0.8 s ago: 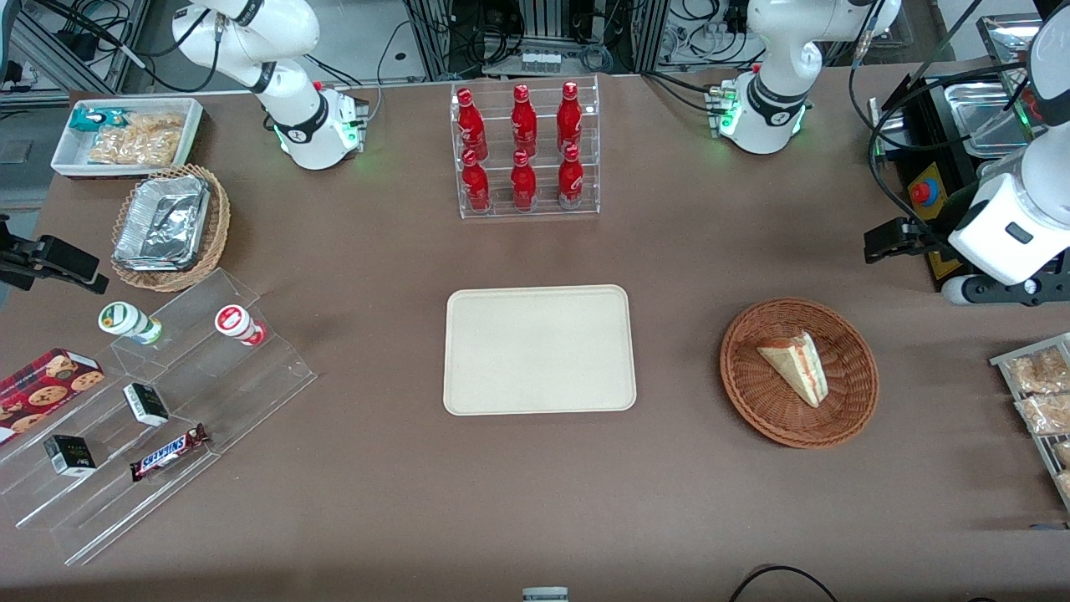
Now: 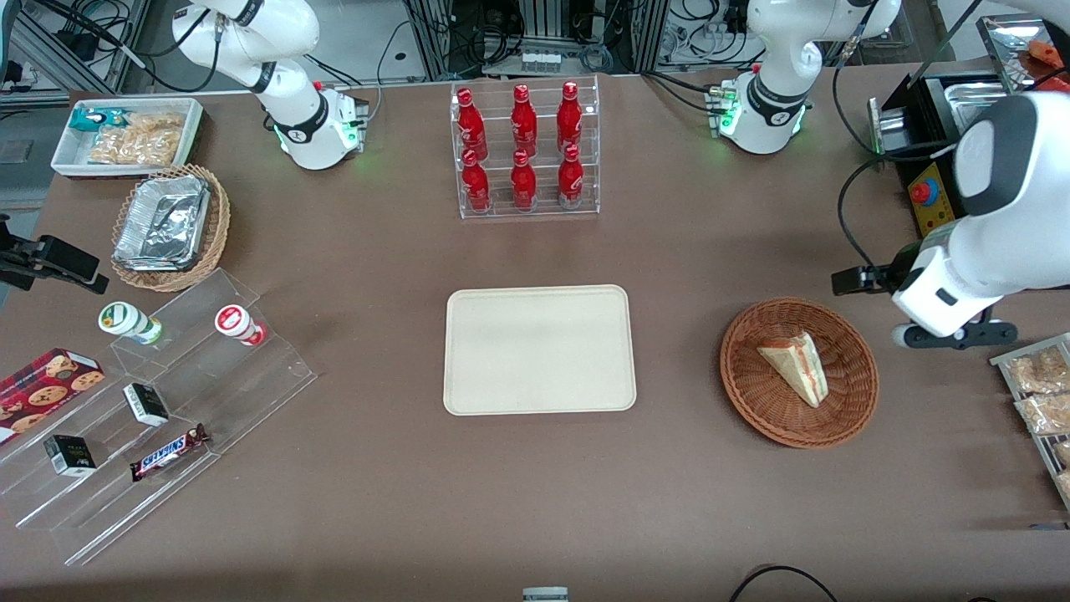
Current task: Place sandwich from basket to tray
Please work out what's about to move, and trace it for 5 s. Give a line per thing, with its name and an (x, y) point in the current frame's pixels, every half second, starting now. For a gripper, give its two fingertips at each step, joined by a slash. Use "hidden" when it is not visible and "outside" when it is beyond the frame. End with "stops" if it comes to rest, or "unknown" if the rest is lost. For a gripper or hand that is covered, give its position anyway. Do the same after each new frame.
triangular sandwich: (797, 366) (797, 366) (797, 366) (797, 366) (797, 366) (770, 365) (738, 363) (668, 360) (583, 356) (552, 350) (549, 348)
gripper: (838, 289)/(898, 286) (804, 328)/(856, 325) (796, 351)/(839, 333) (790, 371)/(820, 342) (784, 369)/(805, 344) (794, 358)/(801, 352) (753, 349)/(760, 347) (655, 343)/(662, 342) (579, 341)/(587, 339) (549, 334)/(556, 332) (544, 334)/(556, 331)

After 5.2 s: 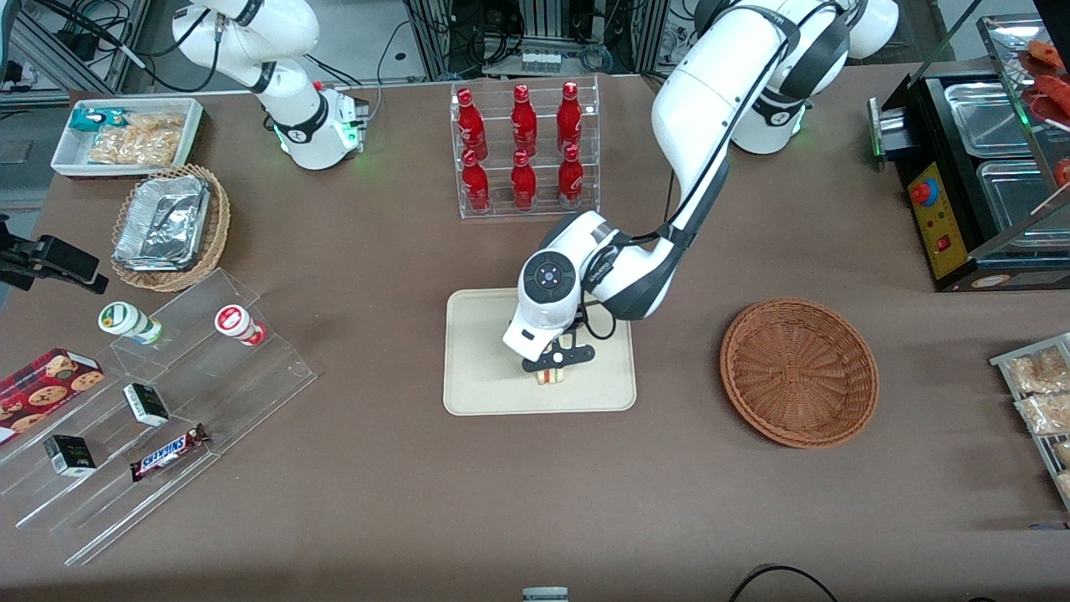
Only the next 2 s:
gripper: (536, 336)/(561, 331) (533, 341)/(580, 330) (602, 340)/(650, 321) (692, 333)/(745, 318) (813, 266)/(875, 262)

